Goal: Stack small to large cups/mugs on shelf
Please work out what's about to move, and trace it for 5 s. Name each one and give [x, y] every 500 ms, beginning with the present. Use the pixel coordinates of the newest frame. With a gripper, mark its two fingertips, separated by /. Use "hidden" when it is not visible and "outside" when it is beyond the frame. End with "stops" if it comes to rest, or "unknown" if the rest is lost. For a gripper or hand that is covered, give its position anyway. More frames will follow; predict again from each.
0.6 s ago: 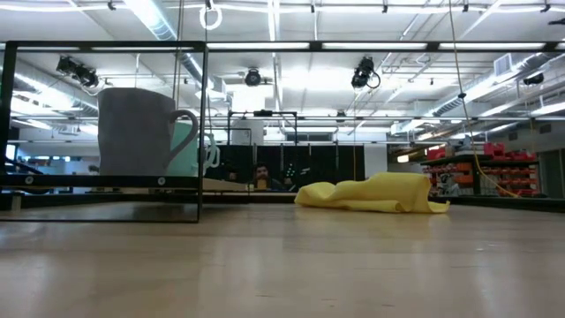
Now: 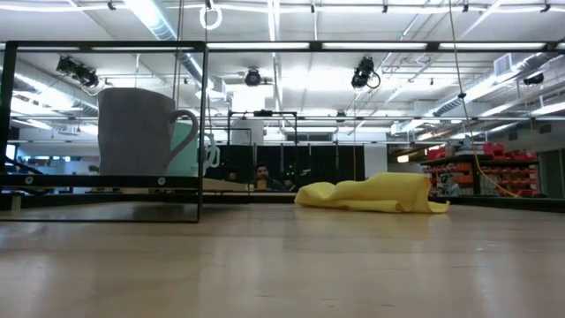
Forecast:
robot's left gripper: outside outside outside outside outside outside outside [105, 13]/[101, 9] [120, 58]/[114, 52] [120, 63]/[112, 57] [121, 56]/[114, 50]
robot's right gripper: outside outside outside outside outside outside outside [465, 17]/[464, 19] [441, 71]/[440, 72] [437, 99]/[436, 100] [436, 105]/[436, 106]

